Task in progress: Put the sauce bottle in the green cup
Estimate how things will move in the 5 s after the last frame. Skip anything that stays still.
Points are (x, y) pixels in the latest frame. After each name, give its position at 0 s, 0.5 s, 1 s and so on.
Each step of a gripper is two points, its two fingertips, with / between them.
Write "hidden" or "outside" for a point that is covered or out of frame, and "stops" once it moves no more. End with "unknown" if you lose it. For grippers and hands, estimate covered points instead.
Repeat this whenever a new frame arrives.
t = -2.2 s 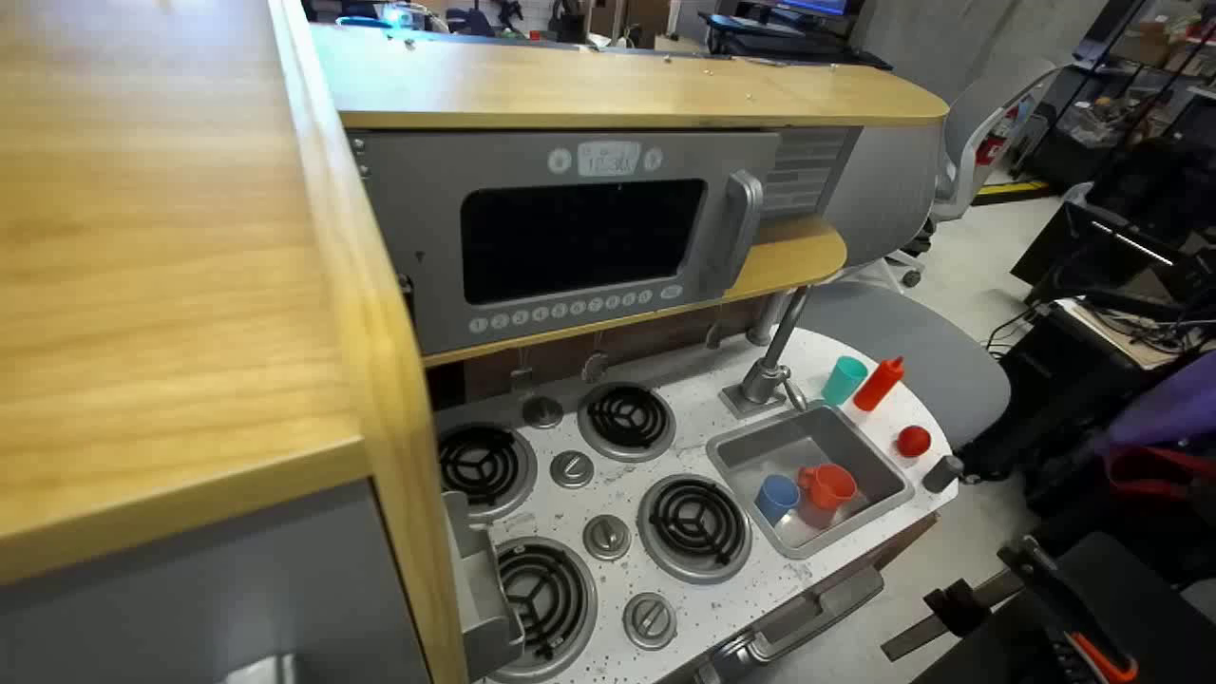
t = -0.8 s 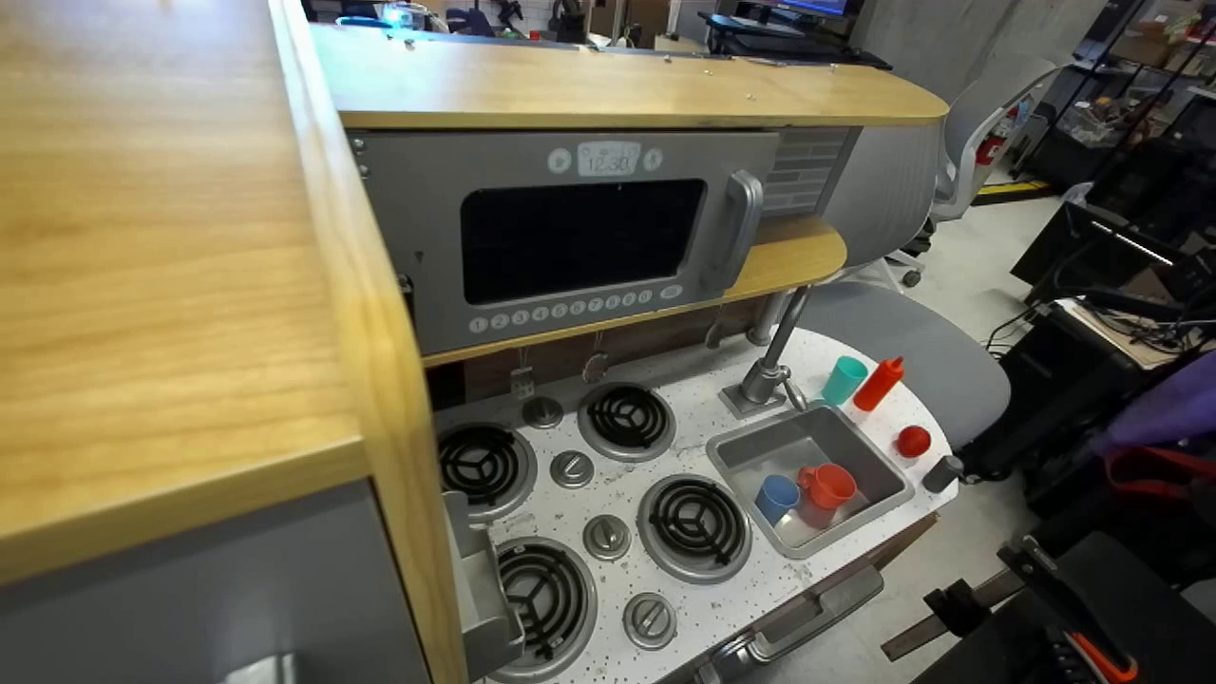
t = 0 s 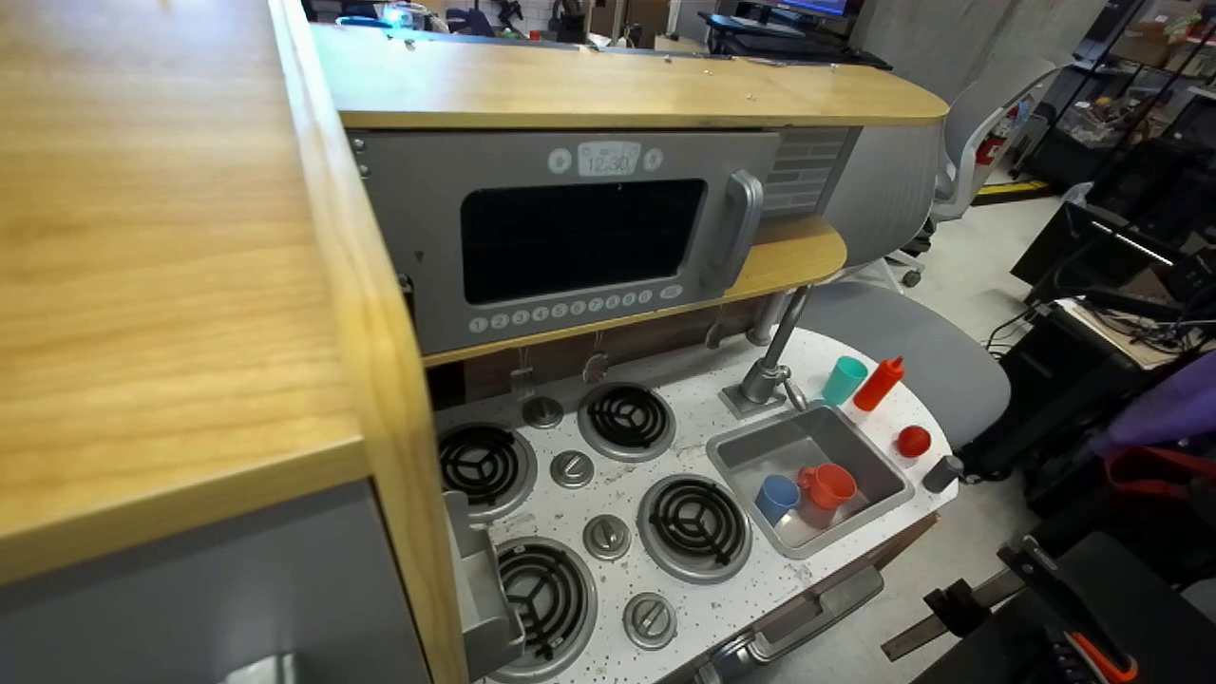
gripper: outside outside/(1186, 224) (1118, 213)/(1077, 234) (1055, 224)/(1013, 246) (1000, 264)/(964, 284) (980, 296)/(946, 319) (966, 315)/(934, 340) (945, 338)/(916, 364) (932, 354)/(907, 381) (919, 359)/(894, 387) (903, 368)/(885, 391)

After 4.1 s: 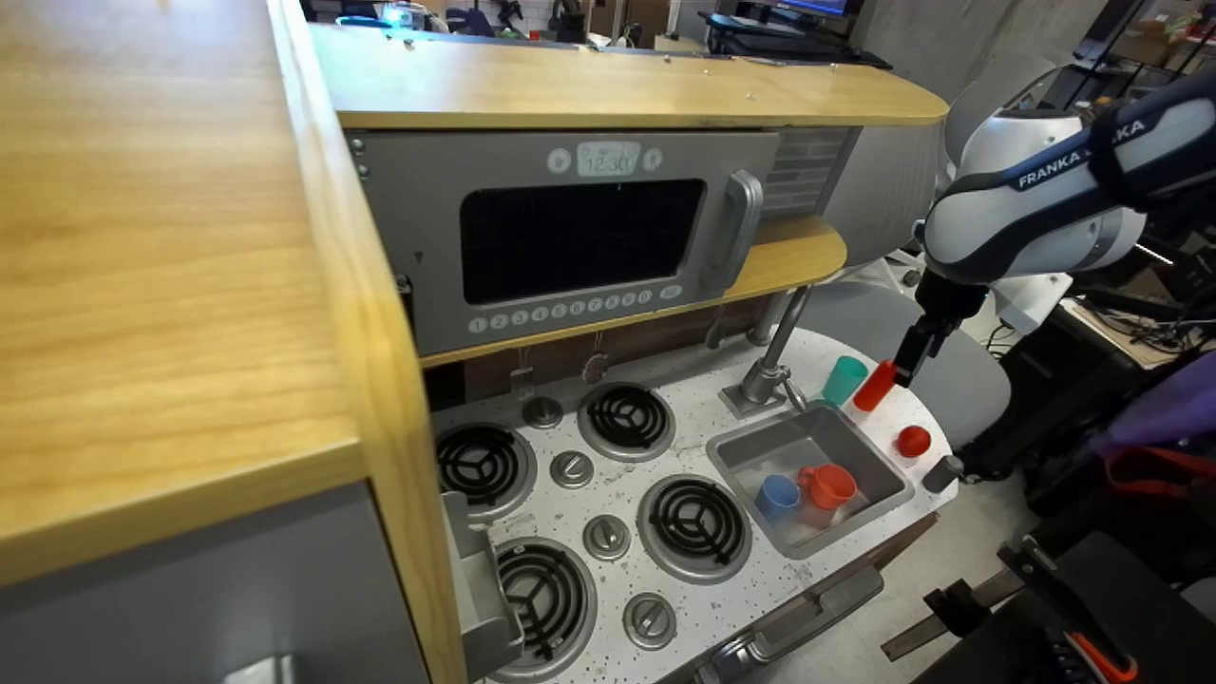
red sauce bottle: (878, 384) (879, 380) (881, 377) (882, 370) (882, 346) (882, 323) (881, 318) (879, 330) (878, 339) stops
gripper: (929, 355)/(904, 383) (916, 360)/(891, 388) (898, 369)/(883, 388) (897, 354)/(887, 366) (918, 315)/(905, 326) (903, 309)/(888, 317) (901, 305)/(886, 311) (898, 321)/(883, 328) (898, 328)/(883, 334) stops

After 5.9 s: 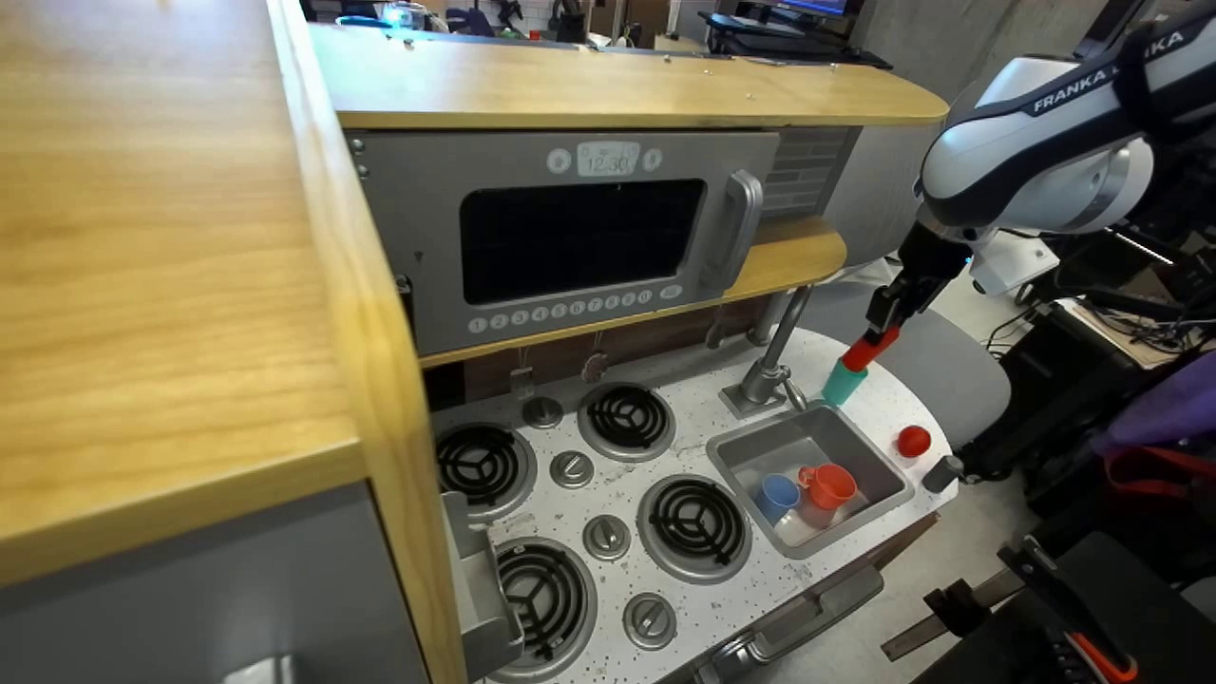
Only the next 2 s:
red sauce bottle: (870, 346) (865, 349) (844, 369) stops
gripper: (888, 335)/(874, 342) (883, 337)/(869, 344) (896, 330)/(867, 342) (950, 320)/(906, 332) (1037, 309)/(989, 322)

